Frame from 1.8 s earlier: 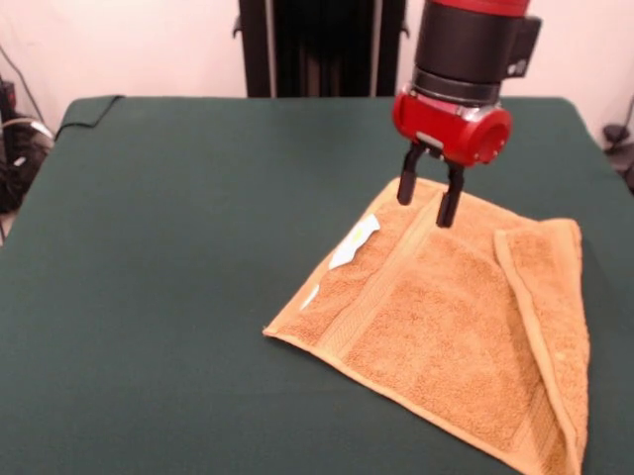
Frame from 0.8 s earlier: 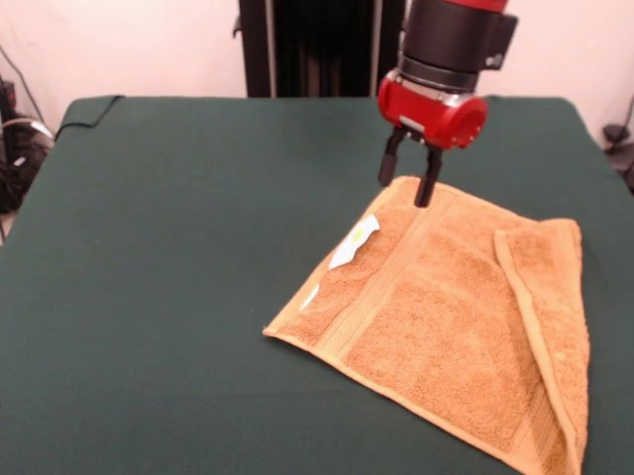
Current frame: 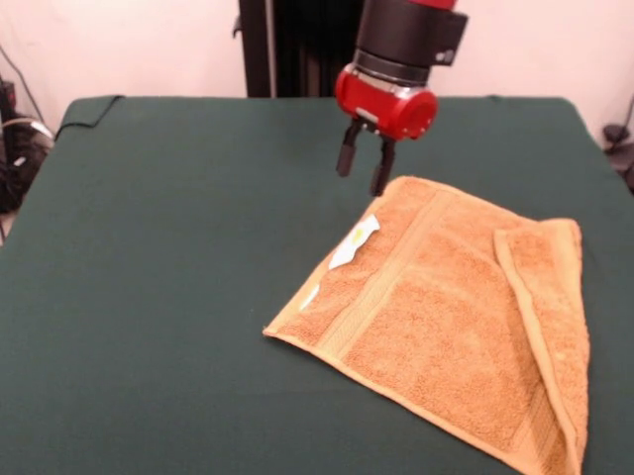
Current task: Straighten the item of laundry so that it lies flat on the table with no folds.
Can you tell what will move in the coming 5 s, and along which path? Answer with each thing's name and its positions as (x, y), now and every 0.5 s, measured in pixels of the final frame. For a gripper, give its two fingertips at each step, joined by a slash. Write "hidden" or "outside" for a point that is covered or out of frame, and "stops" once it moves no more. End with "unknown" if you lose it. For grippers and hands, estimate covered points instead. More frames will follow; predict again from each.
orange towel: (456, 317) (456, 317) (456, 317) (456, 317) (456, 317) (456, 317) (456, 317) (456, 317) (456, 317) (460, 317) (469, 317)
gripper: (373, 194)/(349, 178) (346, 202)/(322, 187) (380, 241)/(349, 228) (395, 276)/(359, 267) (317, 319)/(281, 308) (278, 346)/(244, 334) (283, 350)/(248, 337) (283, 350)/(248, 337) (289, 350)/(254, 338) (355, 349)/(318, 338) (427, 341)/(388, 332)

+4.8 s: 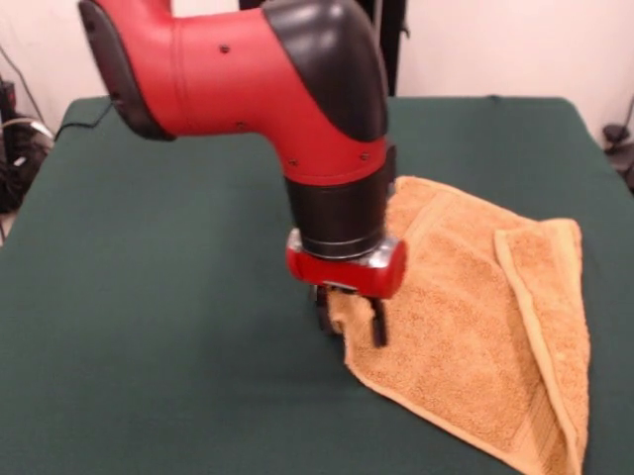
gripper: (388, 346)/(350, 335) (435, 345)/(396, 336) (434, 346)/(394, 337) (418, 343)/(399, 339) (405, 340)/(404, 340) (404, 340)/(402, 340) (401, 340)/(400, 340) (414, 346)/(381, 337) (416, 347)/(378, 337) (415, 347)/(377, 336) (405, 336)/(368, 326)

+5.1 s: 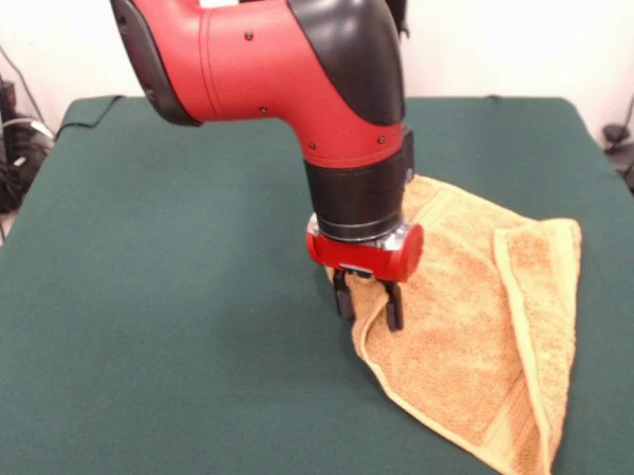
orange towel: (459, 314) (450, 311) (449, 311) (446, 310) stops
gripper: (394, 330)/(358, 320) (372, 320)/(371, 320) (372, 320)/(371, 320) (365, 320)/(362, 319) (377, 325)/(342, 314) (375, 324)/(340, 313) (374, 310)/(340, 300) (375, 304)/(340, 294) (375, 303)/(340, 293) (371, 301)/(336, 291) (357, 297)/(336, 291)

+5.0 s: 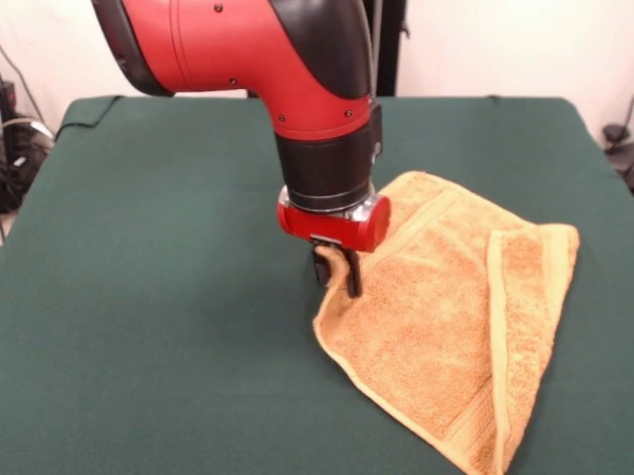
orange towel: (443, 309) (442, 309) (442, 309) (439, 308) (419, 300) (396, 293) (378, 288) (369, 287) stops
gripper: (350, 295)/(340, 293) (345, 293)/(345, 293) (342, 294)/(342, 294) (319, 291)/(319, 291) (294, 279)/(294, 279) (282, 272)/(282, 272) (263, 267)/(263, 267) (256, 267)/(256, 267) stops

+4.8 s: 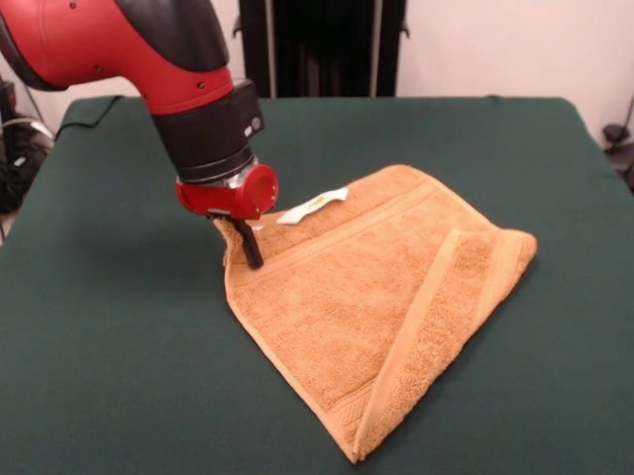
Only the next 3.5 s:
orange towel: (367, 287) (363, 286) (357, 285) (353, 284) (344, 282) (336, 280) (321, 276) (301, 270)
gripper: (255, 267)/(255, 267) (252, 267)/(252, 267) (246, 265)/(246, 265) (245, 264)/(245, 264) (235, 260)/(235, 260) (231, 259)/(231, 259) (224, 256)/(224, 256) (201, 247)/(201, 247)

